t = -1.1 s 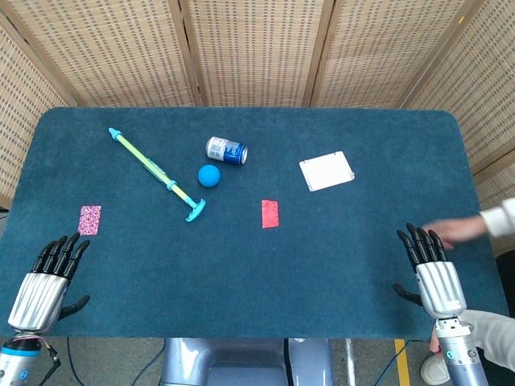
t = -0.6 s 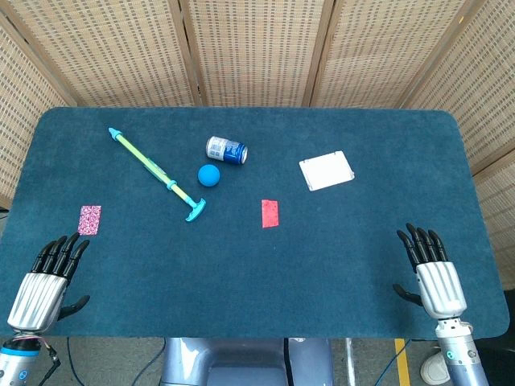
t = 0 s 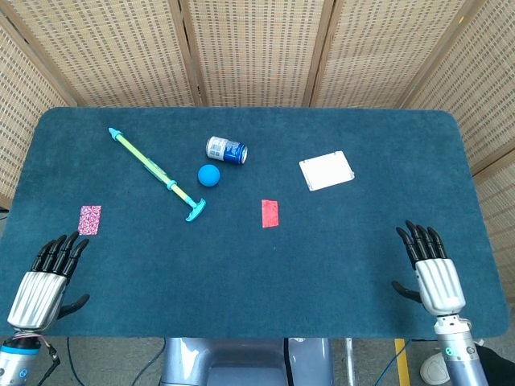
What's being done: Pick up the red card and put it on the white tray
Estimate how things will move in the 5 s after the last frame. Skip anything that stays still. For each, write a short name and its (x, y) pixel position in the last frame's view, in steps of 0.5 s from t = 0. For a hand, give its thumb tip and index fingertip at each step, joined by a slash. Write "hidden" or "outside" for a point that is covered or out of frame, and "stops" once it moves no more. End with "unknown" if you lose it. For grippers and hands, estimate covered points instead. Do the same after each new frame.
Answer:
left robot hand: (89, 295)/(88, 240) (85, 291)/(84, 236) (80, 285)/(77, 229) (79, 282)/(74, 226) stops
right robot hand: (393, 282)/(397, 228) (355, 260)/(353, 206) (296, 242)/(291, 190) (274, 237)/(267, 188) (268, 232)/(262, 186) (269, 228)/(264, 184) (268, 220)/(263, 179) (269, 221)/(262, 181) (272, 231)/(265, 187) (270, 230)/(264, 188) (268, 227)/(263, 191)

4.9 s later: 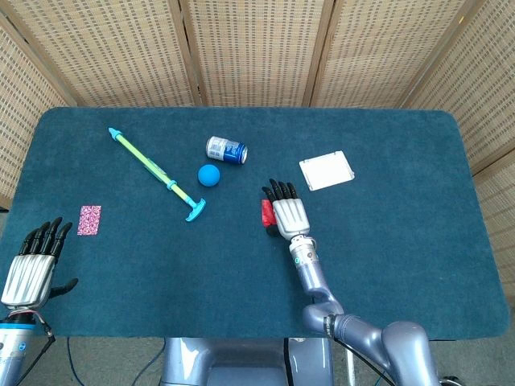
red card: (270, 213) (270, 212) (270, 211) (270, 212) (270, 212) (269, 211) (268, 207) (265, 198) (274, 185) (303, 202) (331, 255)
left robot hand: (77, 279)/(72, 223) (78, 279)/(72, 223) (77, 279)/(70, 222) (76, 278)/(69, 221) (76, 278)/(69, 221) (76, 278)/(69, 221) (75, 277)/(67, 220) (75, 276)/(67, 220) (77, 277)/(71, 221) (85, 283)/(82, 227) (90, 289)/(89, 234)
right robot hand: (268, 228)/(262, 188) (268, 224)/(265, 202) (269, 221)/(268, 214) (270, 222)/(270, 219) (271, 222)/(271, 219) (271, 220)/(271, 217) (266, 211)/(266, 207) (262, 199)/(262, 195) (272, 187)/(272, 183) (307, 203)/(310, 199) (343, 254)/(346, 250)

